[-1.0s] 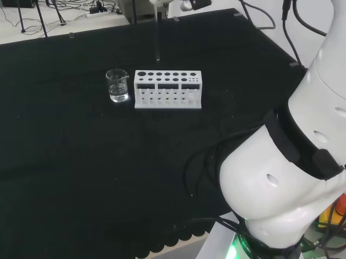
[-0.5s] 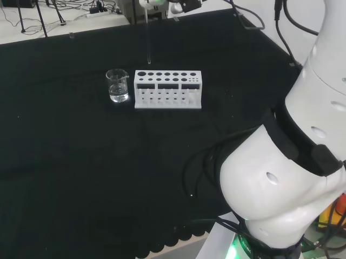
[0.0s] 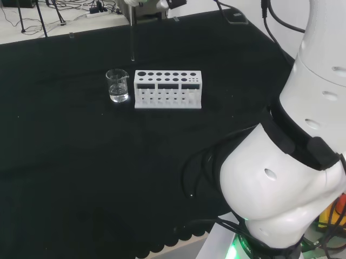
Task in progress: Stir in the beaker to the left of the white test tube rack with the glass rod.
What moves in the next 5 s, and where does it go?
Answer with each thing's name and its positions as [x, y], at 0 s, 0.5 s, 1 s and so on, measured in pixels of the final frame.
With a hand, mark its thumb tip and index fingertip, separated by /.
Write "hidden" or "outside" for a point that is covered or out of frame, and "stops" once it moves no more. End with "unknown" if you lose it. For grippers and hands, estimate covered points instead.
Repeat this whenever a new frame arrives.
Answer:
glass stirring rod: [132, 29] [118, 33] [118, 41] [118, 51] [116, 59] [115, 59] [112, 58] [109, 58] [120, 55] [121, 61] [115, 62]
five-fingered robot hand: [131, 3]/[129, 0] [117, 6]/[115, 1] [116, 14]/[115, 9] [117, 26]/[115, 21] [115, 36]/[113, 30] [113, 35]/[111, 29] [110, 34]/[108, 28] [107, 33]/[105, 28] [119, 31]/[117, 25] [121, 38]/[119, 32] [114, 38]/[112, 33]

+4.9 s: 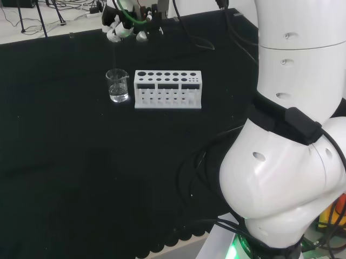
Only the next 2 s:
five-fingered robot hand: [112, 39]/[111, 33] [120, 37]/[118, 31] [117, 38]/[115, 32] [108, 38]/[106, 32] [112, 36]/[111, 31]

